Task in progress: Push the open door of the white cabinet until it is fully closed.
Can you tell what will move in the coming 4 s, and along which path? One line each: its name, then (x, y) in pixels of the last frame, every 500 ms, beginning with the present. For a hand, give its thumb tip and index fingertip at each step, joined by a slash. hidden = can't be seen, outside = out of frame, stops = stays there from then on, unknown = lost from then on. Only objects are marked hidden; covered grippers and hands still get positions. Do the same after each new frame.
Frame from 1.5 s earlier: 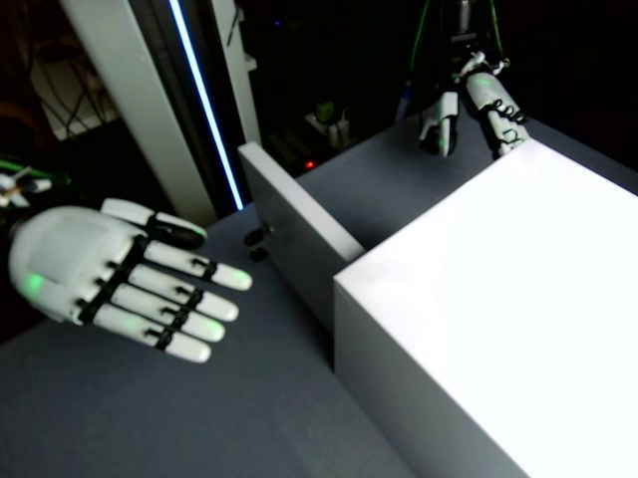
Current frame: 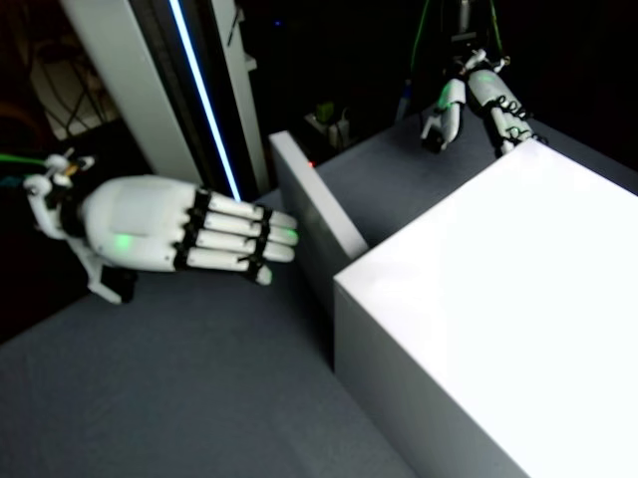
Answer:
white cabinet door: (318, 239) (341, 236) (365, 232) (388, 229) hidden hidden hidden hidden hidden
left robot hand: (249, 216)/(295, 222) (277, 208)/(321, 208) (306, 200)/(346, 195) (334, 192)/(372, 181) (355, 201)/(396, 191) (367, 210)/(412, 202) (360, 201)/(407, 192) (316, 183)/(371, 170) (267, 186)/(330, 180)
right robot hand: (440, 149)/(509, 159) (441, 148)/(513, 157) (442, 146)/(517, 155) (444, 144)/(520, 152) (444, 144)/(522, 152) (444, 145)/(523, 152) (444, 144)/(525, 152) (445, 141)/(529, 145) (446, 139)/(532, 136)

